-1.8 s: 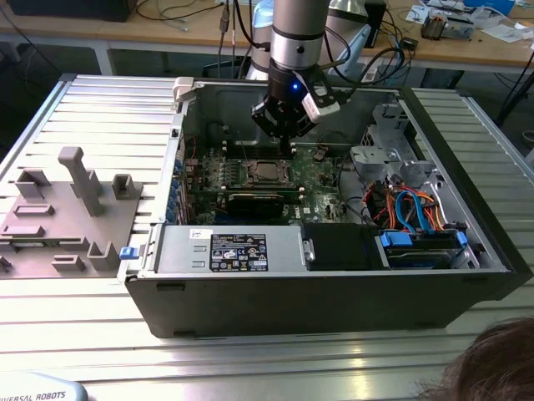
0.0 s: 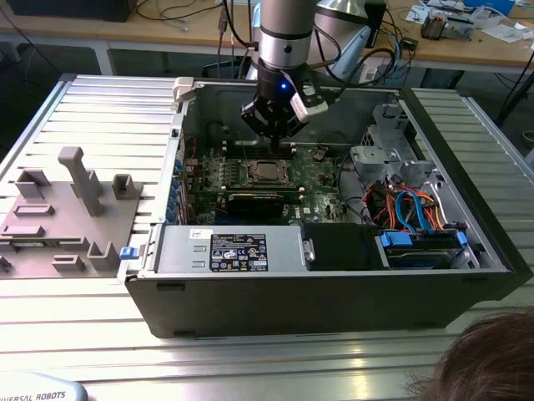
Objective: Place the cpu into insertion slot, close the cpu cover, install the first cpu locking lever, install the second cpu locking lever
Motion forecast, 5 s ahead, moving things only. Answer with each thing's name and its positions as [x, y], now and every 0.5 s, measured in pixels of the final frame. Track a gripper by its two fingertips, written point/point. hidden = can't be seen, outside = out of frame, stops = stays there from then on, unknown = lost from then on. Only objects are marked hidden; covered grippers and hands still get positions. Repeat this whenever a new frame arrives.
gripper: [274, 152]/[274, 152] [271, 152]/[271, 152] [269, 152]/[269, 152] [267, 151]/[267, 151] [266, 151]/[266, 151] [265, 151]/[264, 151] [263, 151]/[263, 151] [262, 151]/[262, 151] stops

